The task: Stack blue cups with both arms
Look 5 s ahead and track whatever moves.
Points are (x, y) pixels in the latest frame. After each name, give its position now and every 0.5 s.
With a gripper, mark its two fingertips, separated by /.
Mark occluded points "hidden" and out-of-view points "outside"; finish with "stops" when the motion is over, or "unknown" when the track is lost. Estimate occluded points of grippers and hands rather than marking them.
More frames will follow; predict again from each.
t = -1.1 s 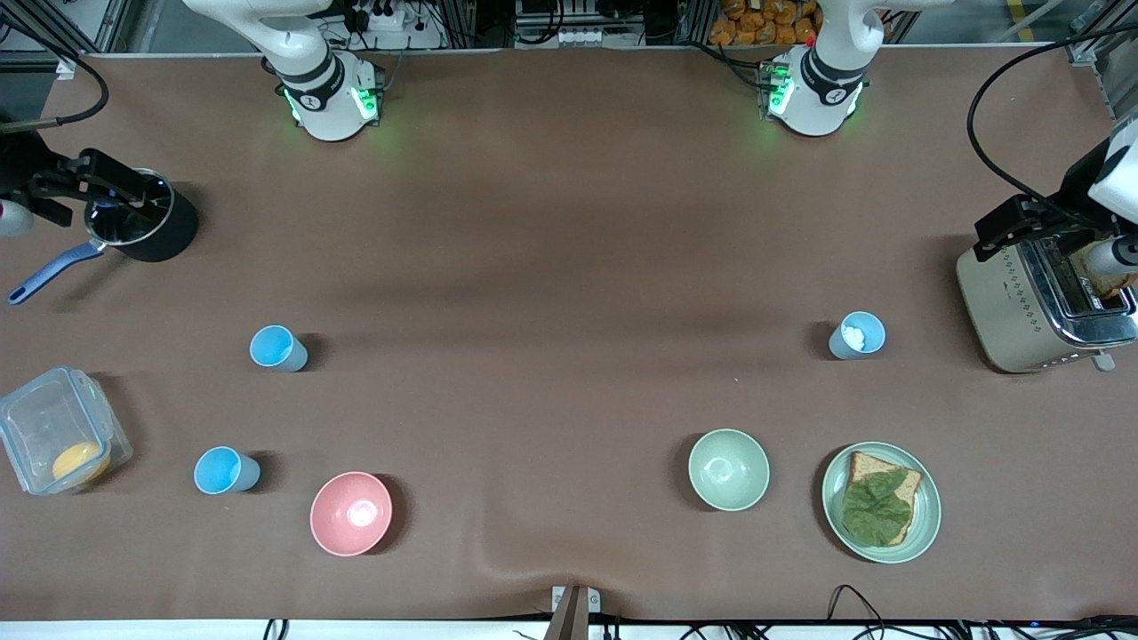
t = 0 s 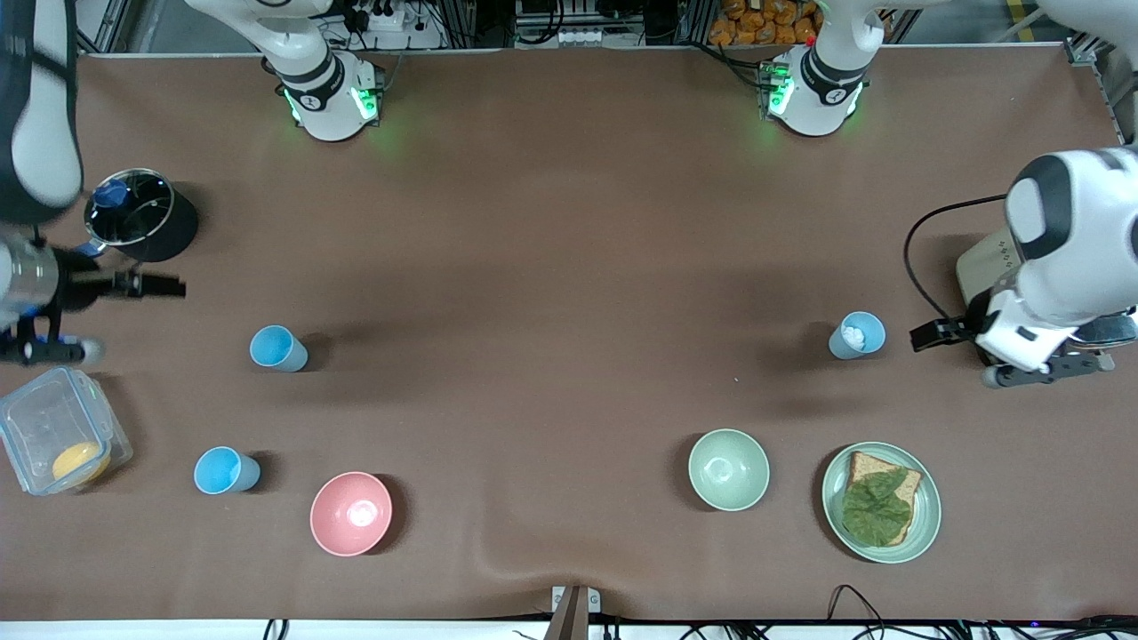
blue cup: (277, 348) (277, 348) (277, 348) (277, 348) (271, 341) (264, 332) (256, 324) (306, 302) (387, 290) (488, 288) (540, 274)
pale blue cup with white contents: (857, 336) (857, 336) (857, 336) (857, 336) (766, 319) (664, 301) (563, 282) (546, 279) stops
robot's left gripper: (917, 347)/(972, 337) (876, 333)/(924, 325) (863, 332)/(901, 326) (865, 336)/(875, 335) (814, 345)/(815, 345) (661, 307)/(663, 307) (573, 281)/(574, 281) (553, 285)/(573, 283) (559, 281)/(611, 274) (717, 279)/(777, 266) (862, 270)/(930, 259)
robot's right gripper: (120, 287)/(182, 288) (111, 342)/(170, 346) (183, 357)/(230, 363) (230, 355)/(273, 359) (237, 352)/(274, 355) (259, 348)/(264, 349) (237, 324)/(239, 324) (280, 297)/(282, 297) (360, 284)/(362, 285) (479, 277)/(481, 278) (524, 263)/(525, 264)

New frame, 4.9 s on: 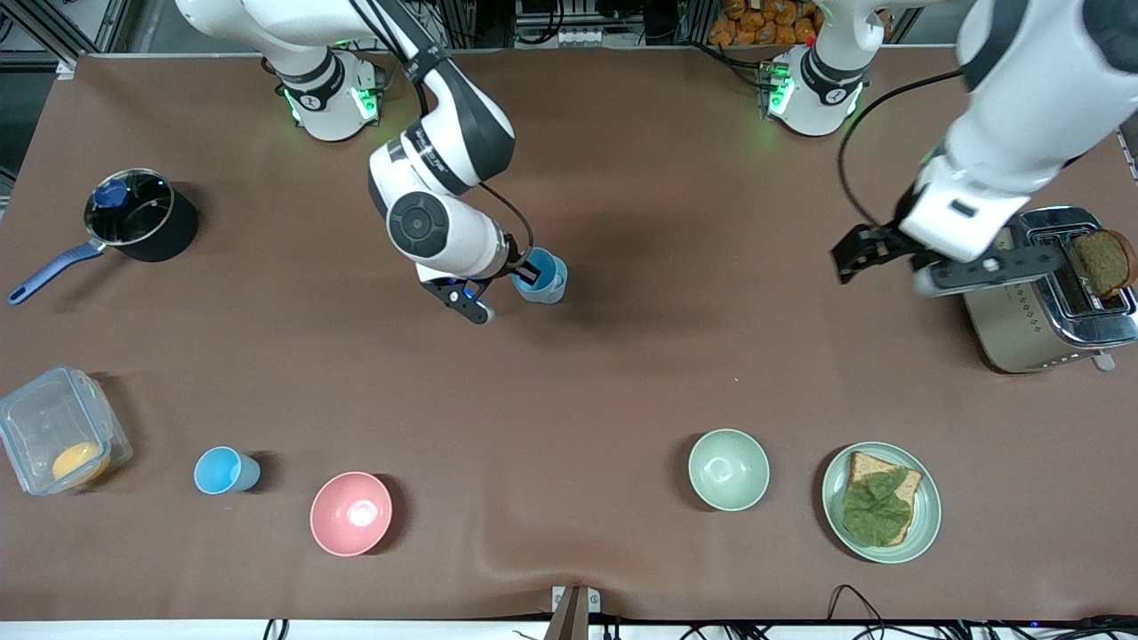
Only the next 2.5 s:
robot's left gripper: (845, 277)/(912, 267) (891, 251)/(962, 240) (933, 239)/(1008, 230) stops
robot's right gripper: (522, 264)/(523, 265) (534, 254)/(535, 255) (511, 251)/(531, 267) (331, 271)/(382, 291) (194, 274)/(255, 282) (82, 233)/(153, 234)

